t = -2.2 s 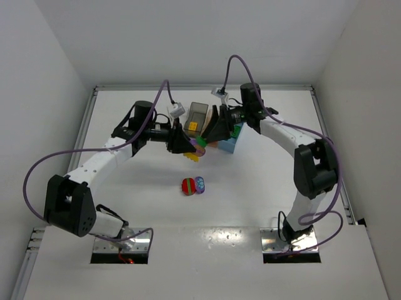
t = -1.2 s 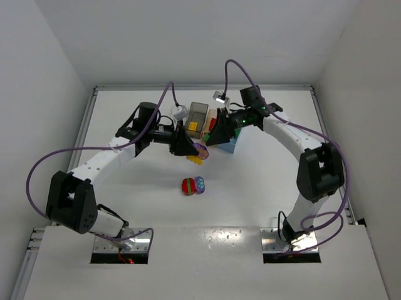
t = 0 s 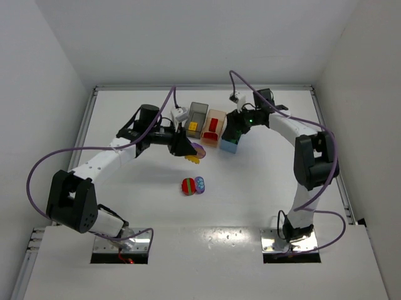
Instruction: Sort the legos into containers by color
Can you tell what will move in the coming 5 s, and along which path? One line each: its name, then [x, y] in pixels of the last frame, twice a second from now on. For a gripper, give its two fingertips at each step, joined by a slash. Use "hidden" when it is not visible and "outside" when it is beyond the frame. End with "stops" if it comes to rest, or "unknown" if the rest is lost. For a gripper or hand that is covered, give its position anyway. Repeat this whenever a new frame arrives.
purple brick with orange print: [199, 149] [202, 150] [203, 149] [203, 148] [213, 133] [213, 120] [191, 113] [173, 120] [175, 128] [178, 131] [179, 130]
purple brick with orange print: [196, 154] [199, 155] [200, 155] [201, 154] [198, 159] [193, 160] [184, 151] [175, 143] [171, 138] [167, 131] [165, 123]
long yellow brick: [192, 159] [195, 160] [196, 160] [197, 159] [193, 162] [188, 163] [180, 154] [171, 147] [167, 142] [164, 135] [163, 128]
robot's left gripper: [195, 148]/[197, 152] [198, 149]/[199, 153] [199, 150]/[201, 154] [200, 149]/[201, 153] [200, 154]/[201, 158] [199, 154]/[200, 159] [184, 141]/[187, 145] [173, 134]/[176, 137] [169, 130]/[173, 133] [160, 121]/[164, 122] [159, 116]/[161, 114]
robot's right gripper: [223, 137]/[231, 130] [209, 150]/[209, 141] [206, 156]/[205, 146] [205, 152]/[205, 149] [219, 130]/[219, 128] [225, 125]/[228, 123] [196, 112]/[198, 110] [176, 123]/[179, 120] [175, 127]/[180, 122] [185, 137]/[189, 132] [179, 131]/[180, 129]

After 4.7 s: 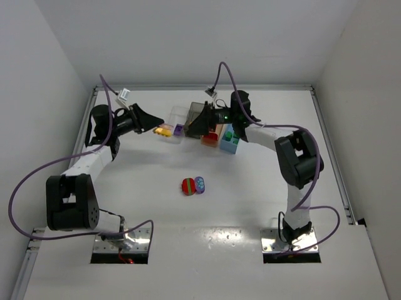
purple brick with orange print: [165, 127] [164, 119] [164, 118] [164, 119] [167, 125] [173, 132] [178, 141] [181, 144] [183, 144] [185, 147] [185, 149]
long yellow brick: [163, 132] [162, 125] [162, 124] [162, 124] [165, 130] [175, 138] [180, 147] [183, 149] [184, 150] [187, 153] [186, 155]
robot's left gripper: [160, 120]/[163, 120] [159, 112]/[161, 110] [160, 112]/[161, 111] [160, 113]/[161, 111] [163, 119]/[165, 118] [168, 124]/[171, 126] [174, 130]/[177, 135] [179, 136]/[180, 140] [189, 147]/[188, 151] [187, 149]/[186, 154] [186, 150]/[185, 153]
robot's right gripper: [186, 132]/[188, 127] [176, 132]/[177, 132] [168, 126]/[169, 126] [165, 129]/[165, 129] [168, 134]/[169, 134] [180, 140]/[179, 138] [185, 148]/[184, 145] [189, 150]/[188, 147] [189, 151]/[188, 148] [191, 155]/[190, 152] [191, 157]/[190, 154]

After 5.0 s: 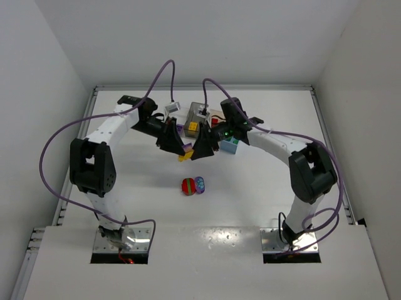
purple brick with orange print: [185, 149] [182, 125] hidden hidden [181, 124] stops
long yellow brick: [186, 156] [192, 173] [195, 156] [198, 130] [199, 108] [194, 115] hidden [200, 117] stops
purple oval brick with blue flower print: [200, 184] [200, 184] [200, 184] [200, 184] [200, 184] [200, 184] [200, 184] [200, 184] [200, 184] [200, 183] [210, 166]
rounded red brick: [192, 186] [192, 186] [192, 186] [192, 186] [192, 186] [192, 186] [192, 186] [192, 186] [192, 186] hidden [202, 166]
robot's left gripper: [186, 150]/[185, 153] [183, 131]/[183, 134] [178, 119]/[184, 121] [172, 126]/[178, 128] [166, 119]/[184, 123] [152, 105]/[169, 105] [158, 124]/[173, 130] [180, 170]/[187, 188] [187, 175]/[192, 194] [189, 180]/[193, 193] [196, 162]/[202, 176]
robot's right gripper: [191, 158]/[190, 155] [197, 175]/[196, 172] [200, 163]/[200, 159] [205, 135]/[207, 132] [201, 110]/[205, 109] [194, 118]/[199, 116] [194, 122]/[206, 116] [230, 138]/[243, 128] [253, 148]/[268, 140] [253, 151]/[266, 145] [223, 154]/[229, 155]

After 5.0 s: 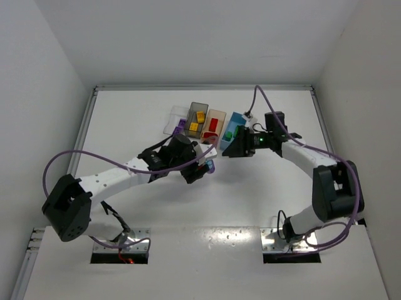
purple oval brick with blue flower print: [210, 166] [214, 159] [214, 157] [207, 128] [177, 116] [176, 125] [176, 126] [176, 126] [176, 126] hidden hidden
rounded red brick: hidden hidden hidden hidden hidden [143, 137] [150, 133] [155, 118] [157, 113] stops
thin green plate: hidden hidden hidden hidden hidden hidden [154, 133] [157, 119] [159, 114] stops
rounded red brick: [202, 166] [206, 159] [201, 156] [162, 137] [146, 138] [150, 139] [156, 135] [160, 120] [162, 113] stops
robot's left gripper: [196, 161]/[202, 176] [201, 154]/[207, 169] [197, 150]/[204, 165] [150, 132]/[165, 140] [137, 138]/[153, 143] [139, 138]/[154, 142] [149, 135]/[160, 129] [157, 122]/[164, 110] [161, 118]/[165, 104] stops
robot's right gripper: [223, 154]/[229, 155] [207, 148]/[213, 150] [208, 153]/[210, 154] [204, 127]/[206, 126] [172, 109]/[175, 108] [171, 120]/[182, 116] [190, 124]/[203, 118] [174, 133]/[190, 133] [160, 117]/[177, 118] [157, 117]/[172, 116] [158, 117]/[165, 116]

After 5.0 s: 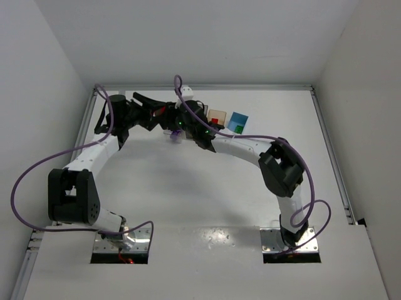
rounded red brick: [157, 112] [163, 117] [175, 127] [185, 144] [191, 147] [191, 146] [192, 145] [199, 129] [211, 122] [215, 129] [216, 130]
thin green plate: [160, 112] [166, 118] [178, 128] [189, 145] [196, 148] [202, 147] [208, 145] [229, 145] [244, 140] [240, 137] [228, 133]
rounded red brick: [162, 112] [169, 118] [183, 129] [194, 146] [201, 149] [207, 147] [212, 146] [233, 146] [248, 140] [244, 138] [233, 134]
robot's left gripper: [163, 117]/[166, 104] [165, 121]/[168, 107] [162, 123]/[170, 110] [172, 121]/[176, 129] [187, 134]/[184, 146] [194, 143]/[191, 151] [196, 145]/[195, 148] [197, 131]/[198, 135] [212, 120]/[216, 123] [214, 120]/[222, 123] [221, 125]/[219, 129]
robot's right gripper: [158, 117]/[165, 116] [162, 122]/[168, 121] [176, 138]/[181, 133] [194, 154]/[195, 150] [198, 157]/[198, 153] [197, 154]/[198, 151] [202, 153]/[204, 149] [230, 155]/[233, 151] [244, 148]/[248, 145] [240, 145]/[244, 143] [229, 140]/[231, 137]

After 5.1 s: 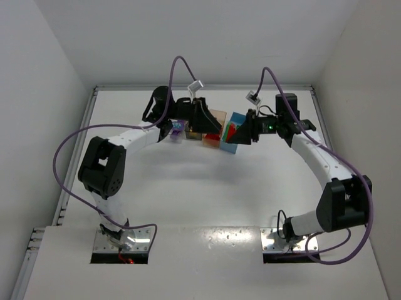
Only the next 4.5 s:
thin green plate: [226, 133] [221, 135] [221, 134] [222, 134] [228, 135] [233, 136] [223, 138] [220, 137] [225, 130] [232, 110]
rounded red brick: [231, 133] [226, 135] [226, 134] [227, 134] [233, 134] [238, 135] [228, 137] [225, 135] [231, 131] [248, 128]
robot's left gripper: [221, 126]/[220, 131] [223, 125]/[221, 130] [223, 126]/[221, 130] [224, 127]/[222, 130] [218, 130]/[217, 131] [217, 130]/[216, 133] [224, 133]/[222, 138] [224, 132]/[222, 135] [218, 138]/[217, 140] [229, 107]/[232, 110]
robot's right gripper: [228, 140]/[229, 137] [223, 142]/[224, 139] [223, 140]/[223, 137] [223, 140]/[223, 137] [231, 141]/[232, 138] [235, 142]/[237, 139] [225, 145]/[226, 143] [223, 143]/[224, 140] [239, 129]/[241, 127] [247, 134]/[250, 131]

